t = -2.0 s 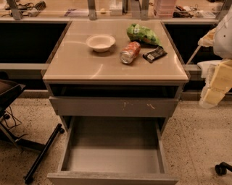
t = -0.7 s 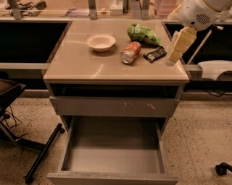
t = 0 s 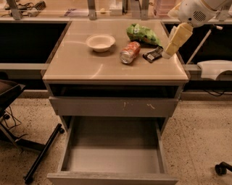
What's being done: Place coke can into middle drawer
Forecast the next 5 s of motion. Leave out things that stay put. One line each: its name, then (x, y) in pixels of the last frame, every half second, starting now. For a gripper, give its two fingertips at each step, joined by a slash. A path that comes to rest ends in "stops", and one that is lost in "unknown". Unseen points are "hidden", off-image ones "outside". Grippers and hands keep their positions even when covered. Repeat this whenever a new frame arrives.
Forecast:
red coke can: (130, 52) (130, 52) (130, 52) (130, 52) (130, 52) (130, 52) (130, 52) (130, 52) (130, 52) (130, 52) (137, 53)
robot gripper: (165, 57)/(165, 50) (155, 55)/(156, 47) (148, 57)/(150, 49) (144, 62)/(145, 53) (139, 67)/(141, 57) (135, 64)/(138, 53) (127, 59)/(129, 46) (126, 61)/(129, 47) (125, 63)/(129, 47) (124, 62)/(129, 49) (132, 63)/(136, 49)

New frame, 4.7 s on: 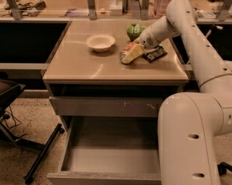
red coke can: (130, 52) (140, 54) (166, 58) (198, 63) (206, 64) (210, 63) (219, 64) (225, 69) (222, 77) (211, 87) (200, 97)
robot gripper: (124, 62)/(129, 49) (136, 63)/(140, 49) (163, 67)/(165, 52) (197, 72)/(198, 55) (207, 73)/(206, 56) (209, 73)/(210, 54) (218, 76)/(220, 55) (224, 82)/(228, 59) (219, 93)/(224, 65) (207, 104)/(214, 75) (195, 116)/(203, 84)

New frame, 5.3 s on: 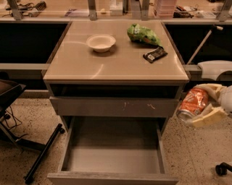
red coke can: (193, 104) (173, 122) (153, 130) (150, 132) (147, 134) (143, 141) (139, 145) (137, 147) (137, 150) (137, 152) (138, 152)
robot gripper: (187, 123)/(195, 90) (168, 139)/(175, 109) (148, 145)/(156, 117) (145, 147)/(152, 120) (141, 148)/(149, 122) (138, 155)/(146, 131) (134, 158)/(142, 135) (132, 160)/(140, 137) (133, 163)/(140, 139) (134, 165)/(140, 141) (134, 166)/(141, 141)

